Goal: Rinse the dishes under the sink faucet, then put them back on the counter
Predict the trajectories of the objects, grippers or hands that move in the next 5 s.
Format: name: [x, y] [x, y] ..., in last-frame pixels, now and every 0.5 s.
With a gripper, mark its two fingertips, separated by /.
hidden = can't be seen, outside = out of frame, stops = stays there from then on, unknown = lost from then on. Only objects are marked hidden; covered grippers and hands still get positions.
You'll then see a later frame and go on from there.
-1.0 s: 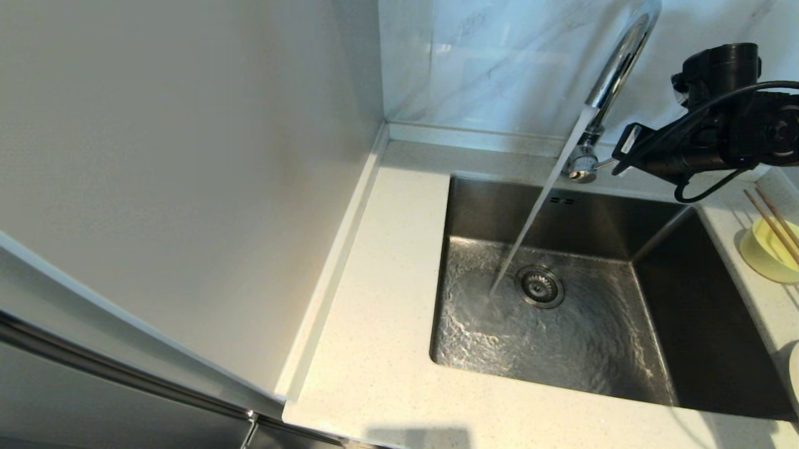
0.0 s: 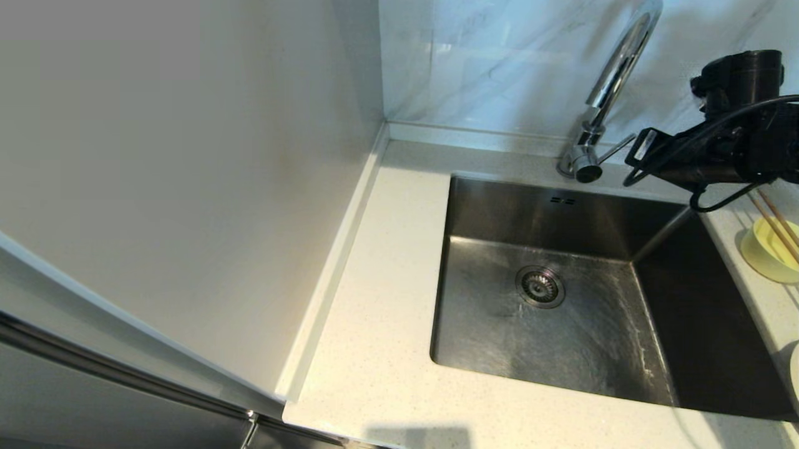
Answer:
robot's right gripper: [638, 151]/[639, 151] [767, 242]/[769, 243] outside outside outside outside outside stops

